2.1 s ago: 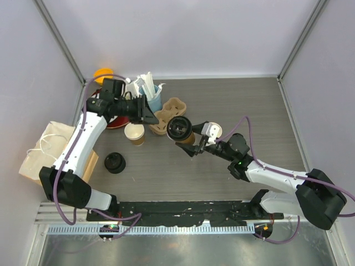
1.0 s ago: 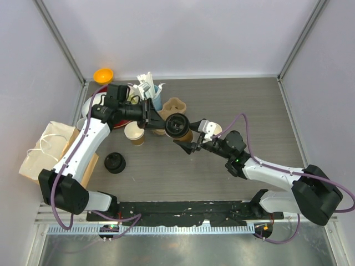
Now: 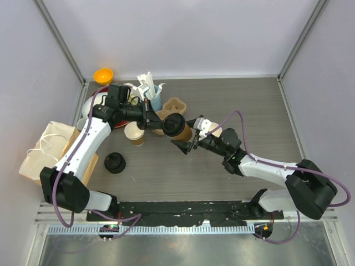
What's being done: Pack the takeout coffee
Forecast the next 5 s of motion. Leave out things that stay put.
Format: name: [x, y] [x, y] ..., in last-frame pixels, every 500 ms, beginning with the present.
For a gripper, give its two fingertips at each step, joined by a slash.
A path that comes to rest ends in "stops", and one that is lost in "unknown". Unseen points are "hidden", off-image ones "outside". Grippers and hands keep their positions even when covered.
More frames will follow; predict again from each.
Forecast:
brown paper coffee cup: [179, 129] [176, 130] [174, 135] [177, 142] [179, 145] stops
black plastic cup lid: [174, 125] [164, 161] [153, 171] [151, 171] [151, 171] [151, 171] [151, 170] [151, 152] [152, 140] [154, 133] [154, 120]
robot's left gripper: [166, 127]/[166, 126] [165, 127]/[165, 127] [162, 128]/[162, 127] [170, 137]/[170, 137] [166, 131]/[177, 131] [142, 122]/[152, 122] [139, 124]/[149, 124] [133, 114]/[141, 116] [131, 104]/[135, 124] [139, 115]/[139, 131] [138, 118]/[142, 134]
robot's right gripper: [172, 139]/[180, 122] [173, 142]/[183, 125] [180, 145]/[191, 129] [184, 147]/[195, 130] [172, 162]/[176, 145] [158, 186]/[155, 171] [157, 177]/[156, 175] [148, 166]/[148, 165] [155, 150]/[154, 149] [158, 142]/[158, 141] [154, 126]/[154, 124]

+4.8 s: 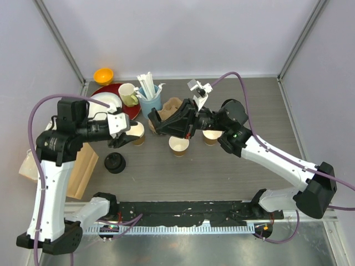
black plastic cup lid: [155, 120] [150, 120] [148, 121] [145, 121] [145, 122] [154, 123] [172, 128] [181, 130] [182, 133] [179, 137] [179, 139]
robot's left gripper: [138, 125]/[140, 137] [138, 108]/[142, 122] [141, 109]/[144, 118] [141, 112]/[144, 121] [141, 116]/[142, 116] [142, 118]/[142, 118] [167, 127]/[167, 128] [174, 128]/[175, 128] [179, 126]/[179, 126] [174, 133]/[174, 133] [176, 132]/[176, 133]
robot's right gripper: [156, 129]/[156, 127] [151, 126]/[151, 125] [149, 130]/[149, 129] [147, 130]/[147, 128] [147, 128]/[146, 126] [172, 115]/[182, 107] [208, 109]/[223, 109] [208, 114]/[223, 113] [204, 118]/[215, 115] [187, 130]/[194, 126] [183, 130]/[191, 128]

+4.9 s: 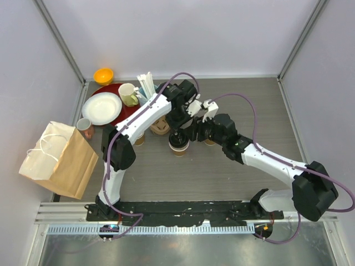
robot's left gripper: [175, 132]/[175, 133] [176, 133]/[176, 134] [175, 132]/[175, 133] [174, 134]/[174, 134] [173, 134]/[173, 134] [172, 134]/[172, 134] [173, 136]/[173, 136] [174, 133]/[175, 136] [173, 130]/[177, 135] [167, 120]/[174, 125] [157, 136]/[163, 137]
robot's right gripper: [184, 130]/[191, 128] [182, 134]/[190, 131] [181, 133]/[188, 131] [181, 135]/[187, 134] [180, 135]/[186, 134] [180, 136]/[185, 134] [181, 137]/[186, 135] [183, 136]/[188, 135] [183, 134]/[188, 133] [177, 141]/[189, 133] [176, 149]/[185, 136]

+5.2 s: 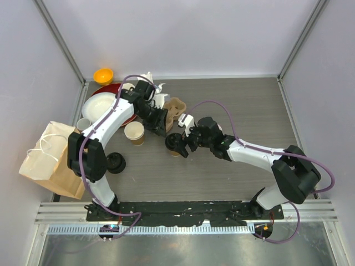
robot's left gripper: [160, 134]/[166, 135] [163, 134]/[168, 135] [165, 130]/[170, 131] [168, 133]/[173, 135] [169, 135]/[174, 136] [169, 136]/[173, 137] [169, 136]/[173, 137] [169, 136]/[173, 137] [172, 138]/[176, 139] [173, 135]/[178, 137] [170, 129]/[175, 131]
robot's right gripper: [175, 149]/[184, 136] [175, 148]/[185, 134] [183, 136]/[190, 133] [183, 142]/[188, 141] [184, 143]/[188, 143] [184, 141]/[187, 142] [184, 142]/[184, 142] [184, 141]/[185, 141] [187, 143]/[190, 143] [186, 141]/[193, 139] [174, 146]/[185, 134]

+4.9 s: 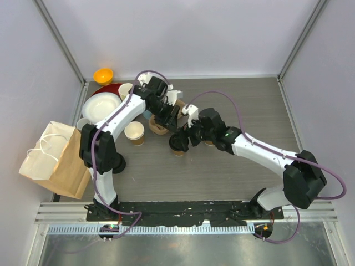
robot's left gripper: [171, 129]/[176, 131] [167, 128]/[172, 130] [167, 129]/[173, 131] [163, 131]/[168, 132] [163, 147]/[166, 146] [164, 140]/[167, 139] [167, 138]/[168, 138] [167, 139]/[168, 138] [168, 138]/[169, 138] [165, 131]/[169, 131] [164, 134]/[168, 134]
robot's right gripper: [176, 144]/[187, 133] [173, 146]/[184, 133] [171, 144]/[181, 131] [171, 143]/[181, 130] [170, 142]/[181, 130] [171, 141]/[182, 130] [171, 142]/[182, 131] [172, 142]/[183, 131] [172, 142]/[184, 131] stops

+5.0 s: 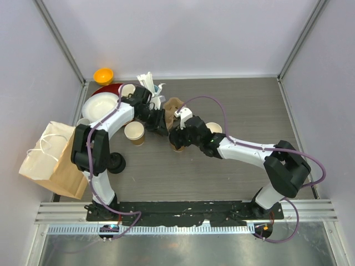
robot's left gripper: [164, 135]/[168, 134] [164, 135]/[169, 134] [167, 137]/[172, 137] [170, 140]/[173, 139] [171, 140]/[173, 139] [172, 140]/[174, 140] [171, 139]/[174, 139] [171, 137]/[174, 137] [175, 134]/[178, 134] [162, 120]/[167, 120] [159, 121]/[163, 121]
robot's right gripper: [173, 141]/[186, 132] [173, 142]/[187, 133] [173, 143]/[187, 134] [173, 143]/[187, 133] [174, 143]/[188, 133] [175, 143]/[189, 133] [175, 142]/[189, 132] [178, 142]/[192, 133] [179, 143]/[192, 134] [176, 144]/[185, 128] [184, 144]/[184, 126]

